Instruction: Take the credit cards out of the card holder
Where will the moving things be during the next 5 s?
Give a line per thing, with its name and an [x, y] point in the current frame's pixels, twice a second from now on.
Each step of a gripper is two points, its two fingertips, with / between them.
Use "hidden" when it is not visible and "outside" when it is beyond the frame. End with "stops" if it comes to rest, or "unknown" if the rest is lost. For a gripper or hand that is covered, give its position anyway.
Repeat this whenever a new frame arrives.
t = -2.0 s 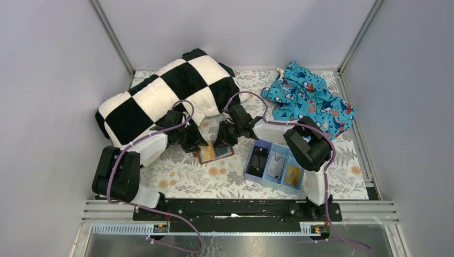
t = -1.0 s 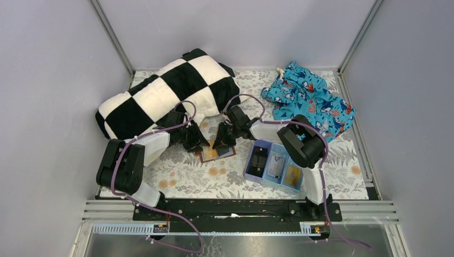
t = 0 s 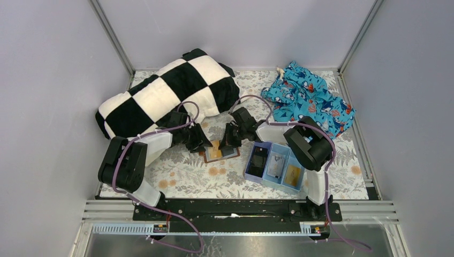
gold credit card: [215, 150] [218, 148] [219, 148] [221, 148] [223, 148] [227, 145] [231, 142] [227, 143] [226, 144] stops
robot's left gripper: [206, 150]/[212, 146] [206, 149]/[212, 145] [214, 147]/[220, 144] [214, 149]/[220, 145] [214, 149]/[220, 145] [213, 149]/[220, 145] [213, 149]/[220, 145] [216, 149]/[222, 144] stops
robot's right gripper: [220, 147]/[220, 147] [223, 145]/[223, 145] [223, 145]/[223, 145] [224, 145]/[224, 145] [228, 144]/[228, 144] [233, 140]/[233, 140] [235, 138]/[235, 138] [230, 140]/[230, 140] [228, 142]/[228, 142] [227, 142]/[227, 142] [224, 143]/[227, 143]

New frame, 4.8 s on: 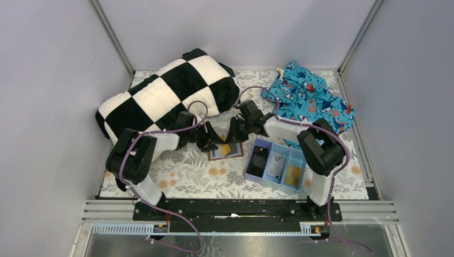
gold credit card: [224, 146] [224, 147] [236, 136] [278, 136] [294, 170] [292, 176] stops
robot's left gripper: [218, 148]/[225, 143] [219, 148]/[225, 143] [215, 140]/[220, 136] [212, 139]/[218, 136] [212, 141]/[219, 138] [213, 142]/[219, 138] [212, 142]/[219, 138] [210, 147]/[217, 143] [210, 149]/[218, 145] [212, 147]/[220, 144] [216, 147]/[224, 144]
robot's right gripper: [225, 142]/[227, 142] [224, 144]/[225, 144] [230, 138]/[230, 138] [282, 135]/[282, 135] [300, 159]/[300, 159] [289, 169]/[296, 173] [285, 143]/[293, 147] [235, 142]/[241, 143] [231, 142]/[237, 143] stops

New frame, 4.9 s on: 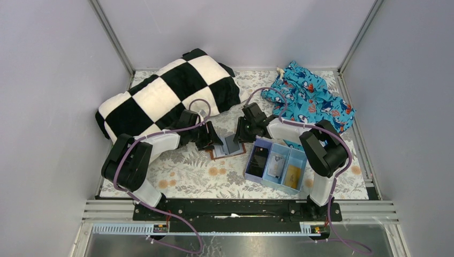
robot's left gripper: [216, 147]/[223, 144] [219, 146]/[226, 141] [225, 138]/[231, 134] [226, 139]/[232, 134] [221, 131]/[227, 126] [219, 145]/[226, 140] [219, 146]/[225, 141] [213, 145]/[220, 141] [213, 149]/[220, 145] [223, 141]/[230, 137] [222, 144]/[229, 140]

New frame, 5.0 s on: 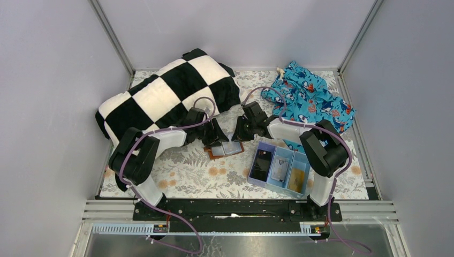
silver-white credit card: [231, 146] [231, 146] [229, 145] [227, 145] [226, 145] [224, 144] [223, 143] [223, 142] [223, 140] [232, 133] [250, 128]
robot's left gripper: [222, 144]/[229, 140] [222, 147]/[227, 144] [222, 147]/[225, 145] [221, 148]/[223, 146] [222, 148]/[224, 147] [222, 146]/[222, 146] [215, 147]/[215, 147] [217, 145]/[217, 145] [220, 141]/[220, 141] [220, 141]/[220, 141] [210, 130]/[215, 128]
robot's right gripper: [232, 139]/[234, 139] [231, 139]/[234, 140] [230, 140]/[232, 141] [229, 140]/[231, 141] [229, 141]/[231, 141] [230, 141]/[232, 142] [231, 143]/[234, 144] [228, 138]/[236, 142] [224, 135]/[228, 139] [225, 138]/[225, 138] [255, 126]/[255, 126]

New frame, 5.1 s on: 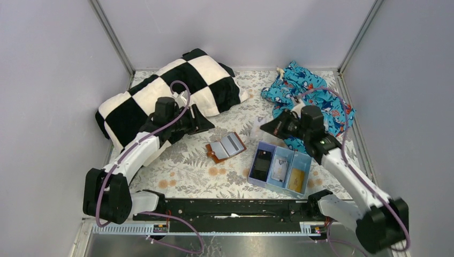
silver-white credit card: [258, 128] [282, 157] [280, 168] stops
robot's left gripper: [209, 129]/[215, 126] [209, 132]/[215, 129] [210, 133]/[216, 130] [212, 135]/[218, 132] [218, 139]/[224, 135] [216, 147]/[222, 142] [215, 152]/[221, 147] [215, 152]/[221, 147] [214, 152]/[221, 147] [211, 150]/[219, 145] [201, 138]/[208, 132]
robot's right gripper: [261, 128]/[261, 128] [286, 156]/[286, 156] [282, 166]/[282, 166] [282, 153]/[289, 155] [269, 141]/[277, 142] [238, 137]/[245, 137] [232, 138]/[239, 139] [229, 142]/[236, 142] [229, 142]/[236, 142] [227, 143]/[233, 143] [215, 149]/[221, 148]

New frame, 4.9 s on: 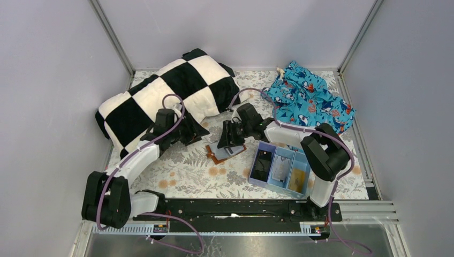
robot's left gripper: [202, 138]/[209, 132] [208, 139]/[214, 134] [215, 150]/[220, 145] [212, 152]/[218, 147] [212, 150]/[218, 145] [212, 150]/[218, 145] [212, 150]/[218, 145] [213, 145]/[221, 141] [223, 148]/[230, 143] stops
robot's right gripper: [217, 147]/[223, 146] [218, 147]/[223, 146] [225, 143]/[228, 144] [236, 140]/[237, 140] [234, 141]/[238, 141] [226, 144]/[232, 144] [233, 134]/[241, 134] [232, 140]/[235, 140] stops

